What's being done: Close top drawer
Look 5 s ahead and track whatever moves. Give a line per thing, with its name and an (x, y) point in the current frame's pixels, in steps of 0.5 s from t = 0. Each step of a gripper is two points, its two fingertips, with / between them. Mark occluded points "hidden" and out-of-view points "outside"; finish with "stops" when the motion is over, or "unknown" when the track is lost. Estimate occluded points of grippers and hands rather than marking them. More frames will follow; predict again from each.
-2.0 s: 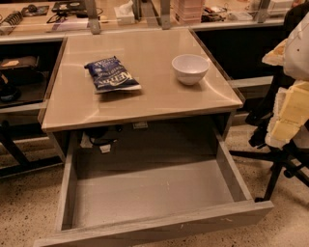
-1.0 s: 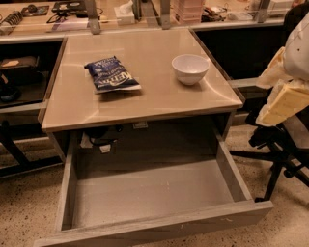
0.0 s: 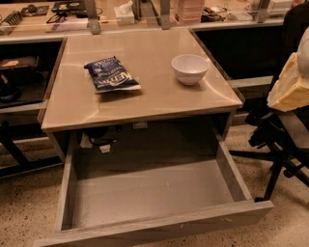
grey wooden drawer: (151, 180) (151, 180) (151, 180) (151, 180) (151, 180) (151, 180) (151, 180) (151, 180) (151, 180) (150, 178) (149, 174)
robot gripper with yellow fingers: (268, 99)/(270, 106) (291, 117)/(293, 123) outside (295, 183)/(298, 189) (281, 205)/(285, 212) (263, 225)/(267, 233) (258, 236)/(262, 243) (244, 233)/(248, 239) (230, 222)/(234, 229) (226, 219)/(230, 225) (223, 214)/(226, 220)

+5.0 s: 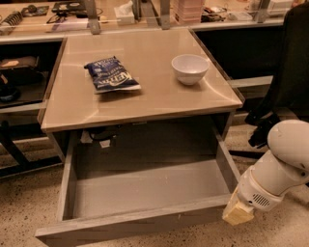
grey wooden drawer: (149, 174) (148, 170) (147, 163) (146, 155) (146, 147) (145, 141) (144, 138) (143, 134) (142, 129) (142, 125) (141, 122)
robot gripper with yellow fingers: (223, 214)/(226, 220) (221, 211)/(225, 217) (217, 201)/(220, 207) (214, 193)/(217, 198) (212, 188)/(215, 193) (210, 182)/(212, 187) (208, 175)/(211, 180) (208, 168)/(211, 173) (207, 161)/(210, 166) (206, 155)/(208, 160) (206, 152)/(208, 157)

